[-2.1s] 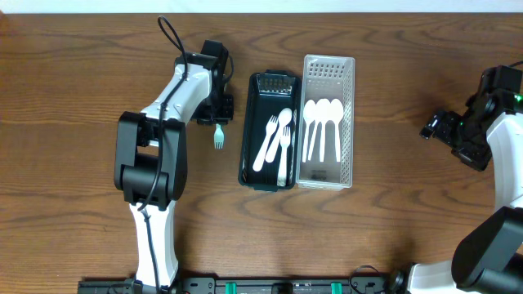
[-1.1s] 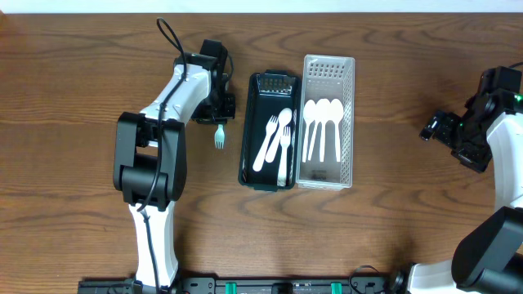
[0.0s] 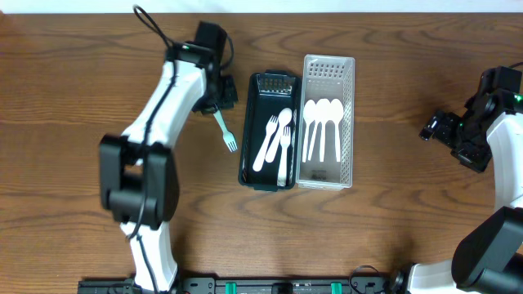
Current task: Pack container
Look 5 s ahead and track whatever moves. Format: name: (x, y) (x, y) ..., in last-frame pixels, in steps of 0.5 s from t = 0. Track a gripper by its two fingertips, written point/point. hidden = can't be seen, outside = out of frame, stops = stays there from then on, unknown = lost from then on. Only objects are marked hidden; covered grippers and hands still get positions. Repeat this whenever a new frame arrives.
mint green plastic fork: (222, 127) (223, 127) (222, 127) (220, 127) (216, 127) (239, 138) (270, 153) (275, 157) (269, 156) (265, 156) (265, 156)
black plastic basket: (270, 131) (270, 131) (270, 131) (270, 131) (270, 131) (270, 131) (270, 131) (267, 131) (261, 130) (256, 130) (256, 130)
white perforated basket: (326, 122) (326, 122) (326, 122) (326, 122) (326, 122) (326, 122) (326, 122) (323, 121) (316, 121) (311, 120) (311, 120)
white plastic fork: (266, 143) (266, 143) (266, 143) (266, 143) (266, 143) (263, 142) (259, 141) (256, 141) (249, 141) (244, 141) (244, 141)
robot's left gripper: (220, 107)/(229, 104) (221, 117)/(231, 111) (216, 121)/(227, 115) (217, 116)/(221, 114) (215, 117)/(219, 116) (247, 108)/(252, 109) (248, 109)/(270, 113) (183, 117)/(210, 117) (136, 127)/(164, 123) (109, 143)/(147, 137) (76, 185)/(137, 174)
robot's right gripper: (424, 137)/(461, 161) (423, 137)/(461, 160) (423, 137)/(461, 160) (423, 137)/(461, 161) (423, 138)/(461, 161) (423, 138)/(461, 161) (427, 133)/(447, 146) (383, 109)/(383, 109) (339, 111)/(339, 111) (355, 105)/(355, 105) (417, 110)/(458, 100)

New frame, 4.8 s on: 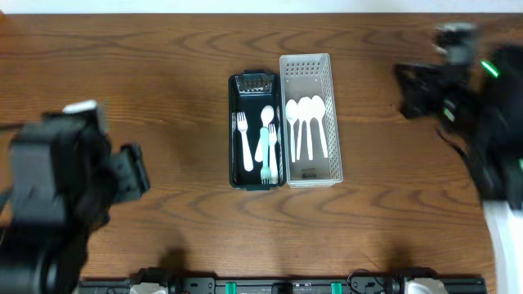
robot's left gripper: (98, 159)/(138, 151) (73, 192)/(135, 181) (73, 192)/(135, 181) (73, 192)/(135, 181) (73, 192)/(135, 181) (73, 192)/(135, 181) (73, 192)/(135, 181) (73, 192)/(135, 181) (71, 187)/(133, 176) (87, 146)/(142, 134) (115, 178)/(161, 167)
robot's right gripper: (398, 71)/(401, 70) (423, 154)/(488, 136) (406, 198)/(463, 187) (406, 202)/(464, 193) (388, 175)/(439, 168) (376, 184)/(421, 178) (370, 189)/(413, 183) stops

